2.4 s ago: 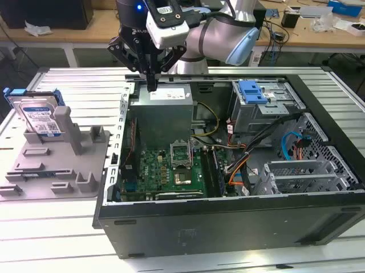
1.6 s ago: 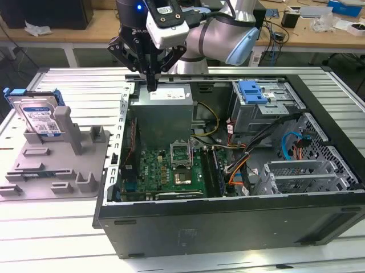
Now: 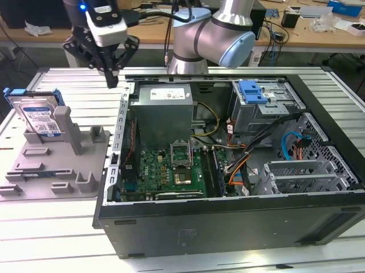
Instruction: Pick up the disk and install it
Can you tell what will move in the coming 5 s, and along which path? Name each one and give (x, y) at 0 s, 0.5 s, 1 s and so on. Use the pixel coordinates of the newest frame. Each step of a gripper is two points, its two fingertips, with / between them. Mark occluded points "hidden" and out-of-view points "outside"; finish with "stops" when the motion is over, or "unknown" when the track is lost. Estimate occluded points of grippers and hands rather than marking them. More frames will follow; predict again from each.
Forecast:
gripper: (116, 86)/(115, 86) (105, 85)/(105, 85) (95, 84)/(95, 84) (85, 83)/(85, 83) (72, 82)/(71, 82) (58, 82)/(58, 82) (49, 82)/(49, 82) (40, 82)/(40, 82) (35, 81)/(35, 81) stops

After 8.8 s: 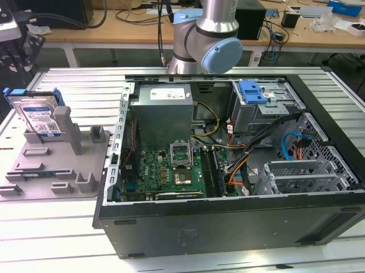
gripper: (30, 81)/(30, 81) (28, 81)/(28, 81) (30, 81)/(20, 82) (34, 80)/(15, 81) (34, 79)/(14, 82) (34, 79)/(14, 82) (33, 79)/(14, 83) stops

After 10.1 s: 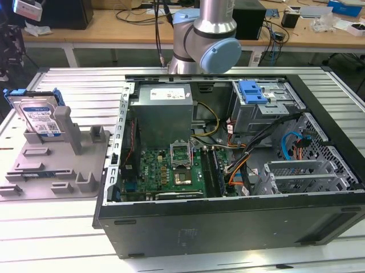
gripper: (24, 80)/(15, 90) (25, 82)/(16, 92) (25, 83)/(16, 93) (25, 84)/(16, 94) (26, 86)/(18, 96) (26, 86)/(18, 96) (26, 87)/(18, 97) (27, 88)/(19, 98) (27, 89)/(20, 99) (28, 91)/(21, 100) (29, 92)/(22, 102)

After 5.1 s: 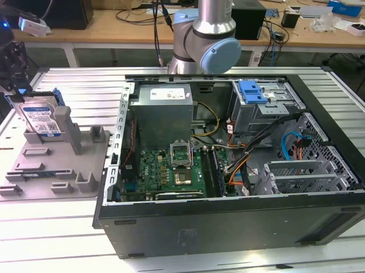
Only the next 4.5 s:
gripper: (29, 92)/(22, 102) (30, 93)/(22, 103) (30, 94)/(23, 104) (30, 96)/(25, 104) (31, 97)/(25, 105) (31, 98)/(26, 106) (32, 100)/(26, 107) stops

